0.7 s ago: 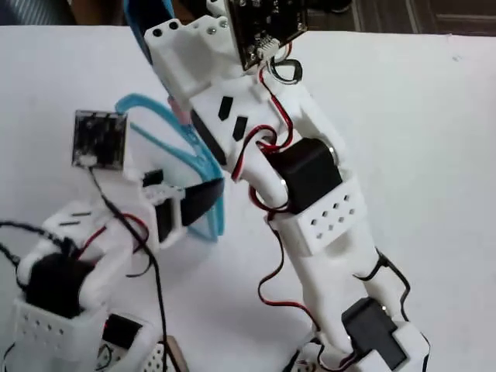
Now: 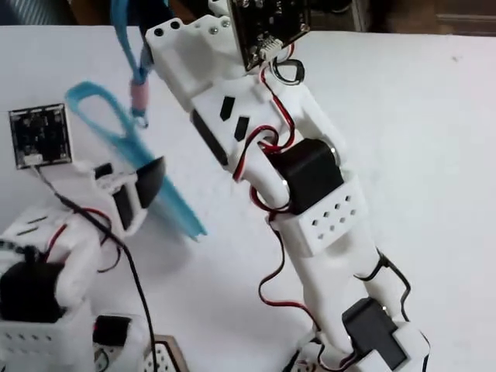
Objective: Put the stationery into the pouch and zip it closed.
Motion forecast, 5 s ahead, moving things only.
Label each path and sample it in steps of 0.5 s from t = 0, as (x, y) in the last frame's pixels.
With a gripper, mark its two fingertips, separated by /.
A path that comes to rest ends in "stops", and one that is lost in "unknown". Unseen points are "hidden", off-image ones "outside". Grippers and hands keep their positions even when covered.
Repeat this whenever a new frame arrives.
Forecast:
clear pouch with blue trim: (138, 161) (125, 170) (116, 179) (125, 188) (141, 184) (132, 181) (106, 163) (103, 140) (143, 156) (229, 193) (246, 200)
left gripper: (155, 155)/(164, 157) (121, 170)/(133, 171) (93, 186)/(109, 186) (93, 201)/(111, 202) (100, 201)/(117, 202) (89, 192)/(104, 193) (69, 152)/(81, 153) (81, 98)/(91, 100) (120, 98)/(136, 106) (186, 126)/(218, 149) (127, 124)/(160, 136)
right gripper: (136, 2)/(148, 0) outside outside outside outside outside outside (171, 59)/(229, 46) (203, 79)/(286, 64) (292, 87)/(369, 83) (307, 108)/(370, 104)

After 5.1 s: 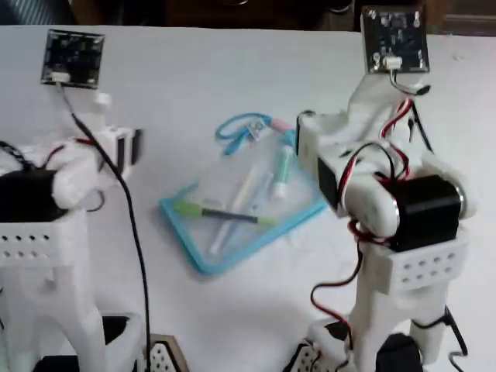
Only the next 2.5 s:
left gripper: (109, 122)/(142, 131) (91, 160)/(111, 167) (98, 189)/(108, 191) (114, 216)/(124, 218) (118, 226)/(128, 229) (119, 232)/(129, 235)
right gripper: (306, 113)/(367, 109) (303, 184)/(348, 174) (299, 206)/(318, 203) (298, 235)/(310, 231) (307, 248)/(317, 244) (317, 255)/(328, 252)

